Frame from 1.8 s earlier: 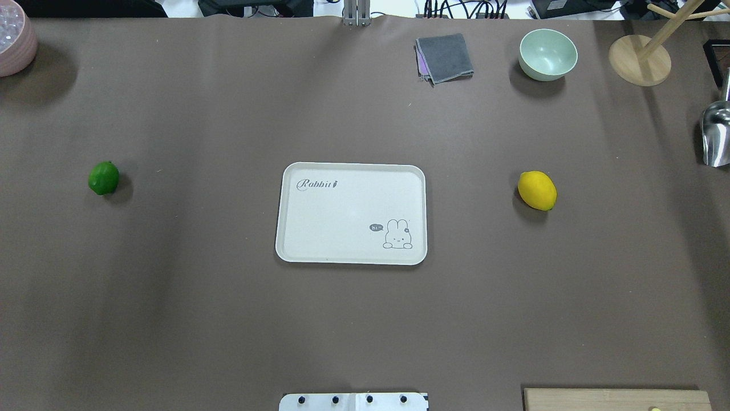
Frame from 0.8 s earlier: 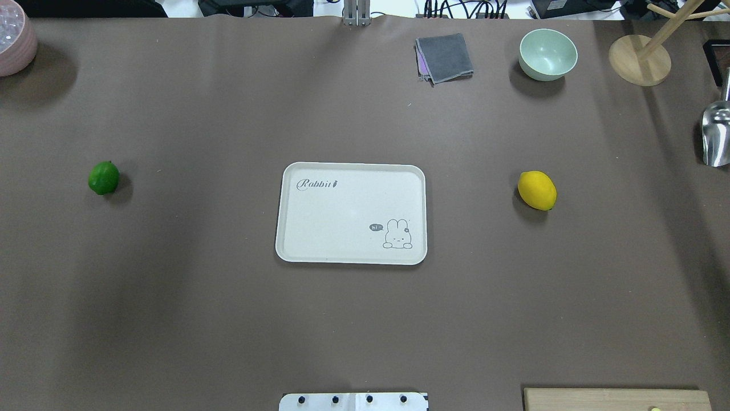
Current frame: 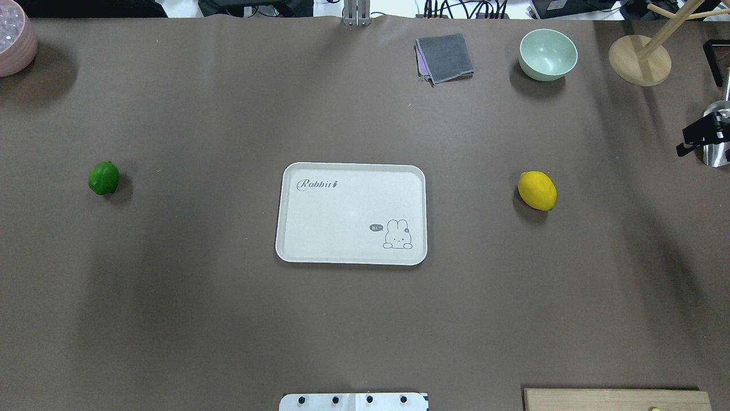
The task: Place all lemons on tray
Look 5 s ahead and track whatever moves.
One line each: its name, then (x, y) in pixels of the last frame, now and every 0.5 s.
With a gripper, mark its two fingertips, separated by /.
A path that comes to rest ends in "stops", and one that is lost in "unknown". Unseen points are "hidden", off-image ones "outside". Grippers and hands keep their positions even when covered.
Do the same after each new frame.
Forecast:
green lemon: (104, 178) (104, 178) (104, 178) (104, 178) (104, 178) (104, 178) (104, 180) (101, 178) (90, 168) (74, 155) (58, 142)
yellow lemon: (537, 191) (537, 191) (537, 191) (537, 191) (537, 191) (537, 191) (528, 185) (498, 173) (456, 165) (427, 172) (399, 179)
robot's left gripper: outside (6, 160)/(53, 152) (49, 167)/(92, 161) (71, 169)/(112, 165) (78, 171)/(118, 168) (84, 176)/(121, 173) (97, 181)/(121, 179) (97, 183)/(118, 182) (84, 171)/(105, 169) (62, 155)/(85, 153) (48, 144)/(72, 141)
robot's right gripper: (658, 152)/(703, 156) (580, 155)/(624, 157) (537, 166)/(579, 163) (523, 180)/(564, 176) (519, 191)/(560, 186) (517, 194)/(554, 190) (516, 194)/(546, 191) (484, 175)/(513, 170) (431, 168)/(461, 160) (383, 174)/(410, 165) (376, 186)/(401, 176)

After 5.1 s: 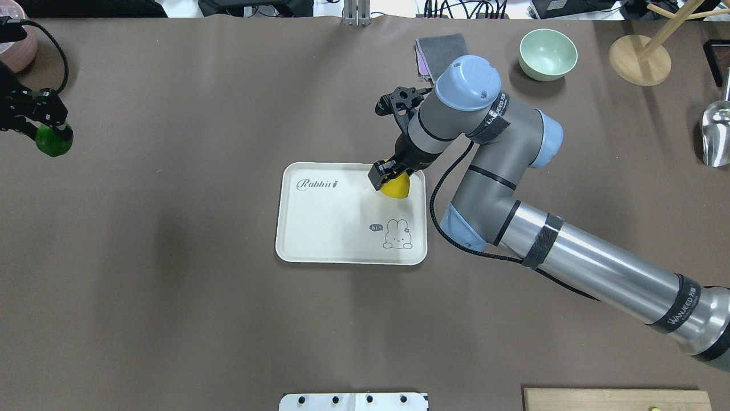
green lemon: (54, 138) (72, 121) (128, 128) (186, 147) (257, 182) (286, 190) (301, 195) stops
robot's left gripper: (47, 142)/(71, 139) (63, 125)/(89, 122) (107, 124)/(133, 120) (187, 154)/(213, 150) (250, 186)/(274, 181) (287, 197)/(311, 192) (291, 197)/(315, 192) (268, 184)/(310, 176) (151, 133)/(195, 130) (7, 120)/(54, 122) outside
robot's right gripper: (376, 187)/(401, 177) (374, 180)/(407, 167) (406, 148)/(437, 138) (495, 128)/(520, 120) (568, 139)/(592, 133) (624, 169)/(658, 165) (708, 174)/outside outside outside outside outside

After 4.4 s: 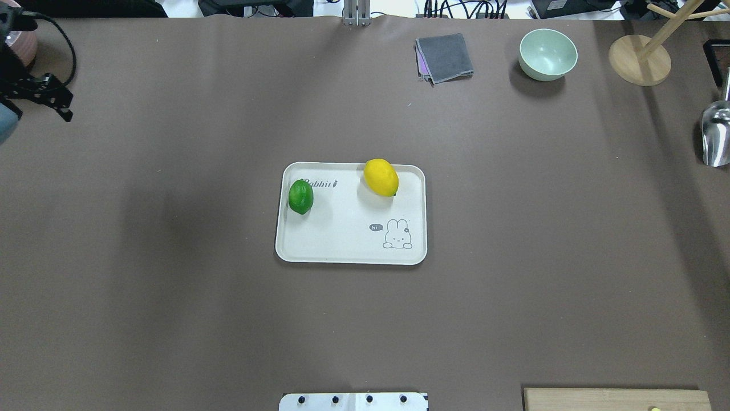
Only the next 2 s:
robot's left gripper: (26, 120)/(72, 121) outside outside outside outside

